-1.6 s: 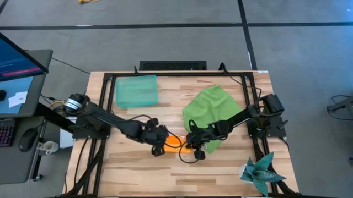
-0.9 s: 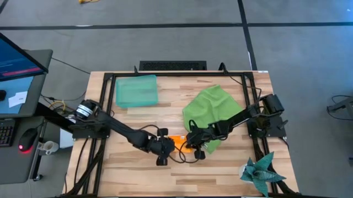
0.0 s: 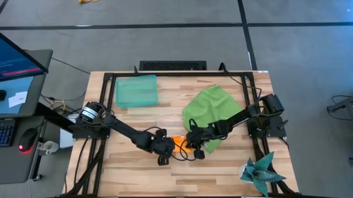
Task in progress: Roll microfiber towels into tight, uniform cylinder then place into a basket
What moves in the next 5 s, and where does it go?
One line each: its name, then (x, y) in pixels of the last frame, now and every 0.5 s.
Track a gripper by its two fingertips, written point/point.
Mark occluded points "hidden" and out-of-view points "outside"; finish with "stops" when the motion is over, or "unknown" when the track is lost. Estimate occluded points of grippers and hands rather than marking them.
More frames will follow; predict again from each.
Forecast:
robot's left gripper: (168, 147)/(169, 153) (168, 150)/(168, 151) (166, 152)/(167, 153) (169, 154)/(169, 155) (169, 153)/(169, 154) (169, 153)/(170, 154) (171, 152)/(171, 153) (173, 150)/(173, 151) (175, 147)/(176, 148) stops
robot's right gripper: (187, 147)/(186, 146) (189, 147)/(188, 143) (195, 153)/(193, 150) (191, 155)/(189, 152) (191, 152)/(189, 149) (191, 151)/(189, 147) (191, 154)/(188, 146) (192, 152)/(189, 144) (192, 147)/(190, 142) (192, 146)/(192, 145) (192, 145)/(192, 145)

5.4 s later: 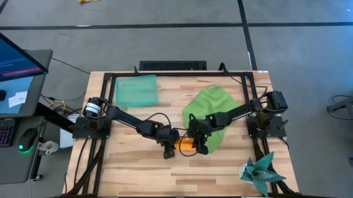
robot's left gripper: (174, 146)/(174, 149) (172, 151)/(172, 152) (171, 151)/(171, 153) (169, 148)/(170, 153) (162, 144)/(163, 150) (174, 149)/(174, 156) (172, 146)/(172, 153) (176, 149)/(176, 156) (173, 148)/(173, 151) stops

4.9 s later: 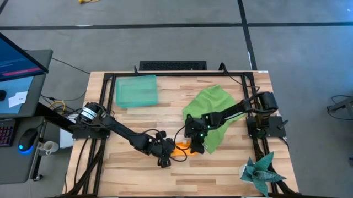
robot's left gripper: (171, 148)/(171, 151) (171, 148)/(172, 152) (171, 148)/(172, 152) (171, 148)/(172, 152) (171, 148)/(172, 152) (171, 147)/(172, 151) (172, 146)/(173, 151) (170, 146)/(171, 151) (160, 142)/(160, 148) (160, 150)/(160, 156) (171, 135)/(172, 140)
robot's right gripper: (192, 154)/(192, 149) (195, 151)/(195, 146) (202, 142)/(201, 136) (207, 140)/(207, 134) (197, 140)/(197, 133) (189, 146)/(188, 138) (188, 150)/(187, 141) (189, 149)/(188, 142) (189, 146)/(189, 144) stops

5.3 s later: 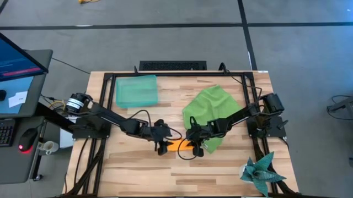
orange microfiber towel: (181, 145) (181, 145) (181, 145) (179, 142) (173, 132) (163, 118) (154, 105) (146, 94) (143, 94) stops
robot's left gripper: (172, 136)/(174, 143) (173, 140)/(174, 148) (173, 144)/(173, 148) (171, 145)/(171, 146) (164, 132)/(164, 133) (154, 116)/(155, 117) (142, 104)/(143, 105) (133, 92)/(133, 93) (130, 92)/(130, 93) (132, 96)/(132, 97) (127, 94)/(130, 98)
robot's right gripper: (188, 145)/(188, 143) (188, 145)/(188, 143) (188, 145)/(187, 143) (186, 145)/(186, 144) (178, 134)/(178, 133) (167, 116)/(167, 115) (157, 105)/(156, 104) (148, 94)/(148, 93) stops

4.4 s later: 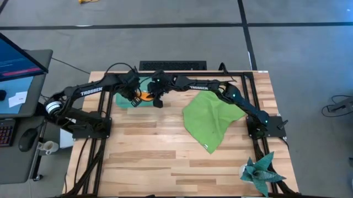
robot's left gripper: (131, 96)/(132, 96) (129, 95)/(131, 97) (125, 86)/(128, 90) (119, 83)/(123, 87) (119, 83)/(123, 87) (119, 83)/(123, 87) (119, 84)/(123, 88) (119, 86)/(122, 90) (123, 91)/(127, 95) (140, 96)/(142, 100) (157, 103)/(159, 109)
robot's right gripper: (147, 97)/(147, 96) (147, 96)/(147, 96) (147, 96)/(147, 95) (147, 96)/(147, 95) (149, 98)/(149, 97) (148, 100)/(148, 98) (148, 103)/(147, 96) (152, 95)/(152, 89) (175, 100)/(174, 97) (187, 109)/(187, 109) (196, 112)/(196, 112)

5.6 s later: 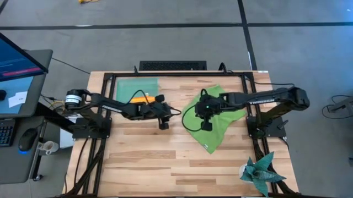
green microfiber towel: (212, 117) (212, 117) (211, 117) (207, 123) (201, 133) (200, 135) (200, 135) (200, 135) (199, 134) (195, 135) (191, 137)
robot's left gripper: (174, 108)/(175, 114) (169, 109)/(170, 114) (166, 113)/(167, 119) (165, 117)/(166, 122) (166, 121)/(167, 127) (172, 127)/(173, 133) (178, 129)/(178, 135) (183, 132)/(183, 138) (182, 130)/(182, 136) (174, 131)/(177, 135) (173, 138)/(174, 141)
robot's right gripper: (196, 117)/(196, 116) (192, 120)/(192, 120) (187, 121)/(187, 121) (181, 136)/(181, 135) (184, 156)/(184, 156) (190, 156)/(190, 155) (200, 153)/(200, 152) (205, 154)/(204, 153) stops

